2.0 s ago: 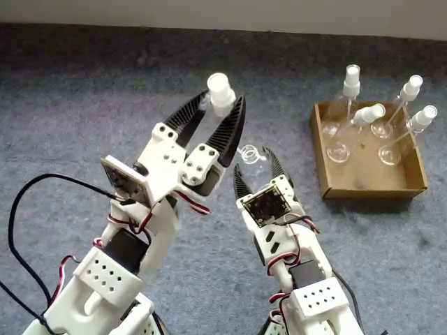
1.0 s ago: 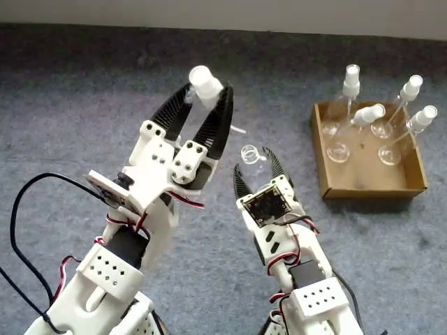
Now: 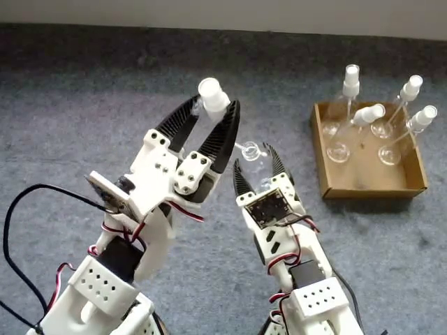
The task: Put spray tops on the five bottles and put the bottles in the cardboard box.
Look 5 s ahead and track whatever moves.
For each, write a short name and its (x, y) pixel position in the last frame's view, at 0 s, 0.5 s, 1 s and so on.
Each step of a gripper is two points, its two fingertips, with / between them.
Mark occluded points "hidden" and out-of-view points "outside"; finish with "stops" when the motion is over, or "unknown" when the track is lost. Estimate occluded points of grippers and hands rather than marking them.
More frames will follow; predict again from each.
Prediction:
white spray top: (215, 99) (220, 107) (226, 115) (233, 122) (248, 125) (251, 128) (252, 131) (251, 135) (250, 139) (249, 143) (247, 146)
left gripper: (200, 95)/(237, 101) (207, 103)/(241, 109) (213, 111)/(245, 118) (222, 119)/(252, 125) (238, 123)/(264, 131) (242, 124)/(267, 134) (244, 127)/(268, 138) (243, 131)/(267, 142) (241, 136)/(267, 145) (239, 139)/(265, 148) (237, 142)/(262, 151)
right gripper: (237, 159)/(265, 143) (237, 157)/(265, 142) (237, 155)/(265, 140) (237, 153)/(266, 139) (238, 153)/(266, 138) (240, 152)/(268, 138) (241, 153)/(269, 139) (239, 156)/(267, 142) (237, 159)/(265, 145) (235, 162)/(263, 148) (234, 166)/(262, 152)

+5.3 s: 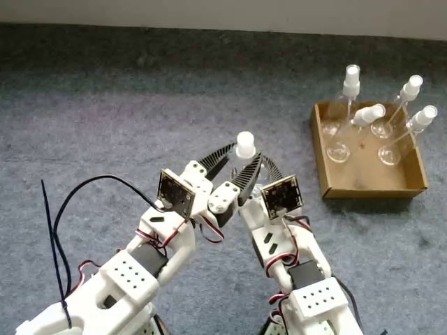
white spray top: (246, 148) (244, 147) (241, 146) (239, 144) (242, 142) (269, 139) (316, 131) (376, 119) (416, 128) (430, 133) (425, 136)
clear plastic bottle: (253, 178) (252, 178) (249, 176) (247, 173) (250, 170) (272, 168) (312, 158) (365, 144) (390, 150) (398, 155) (395, 158)
left gripper: (235, 143)/(261, 153) (234, 143)/(259, 152) (231, 142)/(257, 150) (228, 140)/(255, 148) (228, 140)/(255, 146) (237, 145)/(261, 147) (239, 150)/(256, 152) (237, 154)/(244, 158) stops
right gripper: (234, 168)/(261, 155) (232, 171)/(259, 157) (230, 169)/(258, 154) (228, 166)/(256, 149) (231, 162)/(259, 144) (254, 153)/(283, 140) (296, 137)/(329, 130) (353, 116)/(390, 117) (386, 125)/(416, 136) (397, 131)/(423, 146) (393, 135)/(418, 149)

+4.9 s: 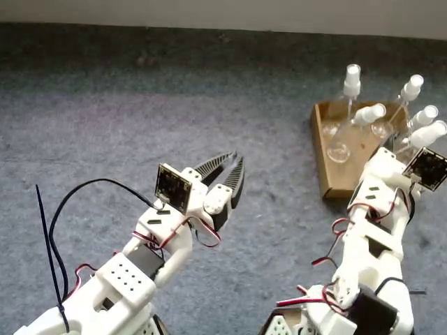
white spray top: (427, 135) (420, 138) (416, 138) (414, 137) (411, 137) stops
clear plastic bottle: (396, 157) (391, 161) (388, 162) (385, 163) stops
left gripper: (236, 152)/(243, 156) (236, 152)/(243, 156) (236, 151)/(243, 156) (236, 151)/(243, 156) (236, 151)/(243, 156) (236, 151)/(243, 156) (236, 151)/(243, 156) (218, 150)/(227, 153) (158, 124)/(168, 126) (120, 140)/(131, 141) (96, 160)/(107, 160)
right gripper: (394, 134)/(420, 149) (389, 138)/(413, 153) (385, 138)/(412, 153) (381, 138)/(411, 151) (378, 137)/(411, 150) (378, 136)/(411, 150) (383, 135)/(418, 146) (376, 160)/(413, 169) (379, 164)/(420, 173) (341, 179)/(387, 179) (333, 194)/(379, 190)

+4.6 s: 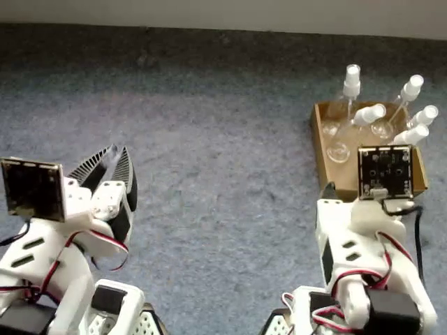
left gripper: (113, 145)/(125, 147) (91, 163)/(103, 164) (70, 181)/(81, 181) (64, 190)/(75, 190) (82, 188)/(94, 189) (95, 193)/(106, 194) (116, 212)/(126, 214) (123, 234)/(133, 234) (125, 239)/(135, 239) (118, 231)/(128, 230) (100, 210)/(109, 209)
right gripper: (332, 183)/(378, 180) (333, 197)/(379, 193) (334, 211)/(380, 206) (334, 223)/(379, 216) (332, 228)/(375, 221) (334, 239)/(378, 232) (333, 240)/(378, 233) (333, 239)/(377, 232) (332, 240)/(376, 233) stops

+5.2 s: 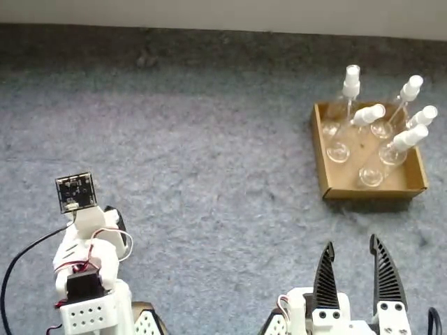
left gripper: (98, 208)/(108, 207) (104, 221)/(115, 220) (114, 230)/(125, 229) (124, 238)/(135, 239) (130, 238)/(142, 240) (134, 239)/(145, 240) (133, 239)/(145, 240) (133, 239)/(145, 240) (133, 239)/(145, 240) (133, 239)/(145, 240) (127, 238)/(138, 238)
right gripper: (330, 241)/(374, 234) (330, 242)/(374, 235) (330, 242)/(373, 235) (330, 241)/(373, 234) (315, 232)/(352, 225) (301, 220)/(335, 213) (305, 206)/(337, 203) (304, 210)/(335, 210) (300, 218)/(330, 218) (298, 226)/(325, 230) (295, 233)/(322, 238)

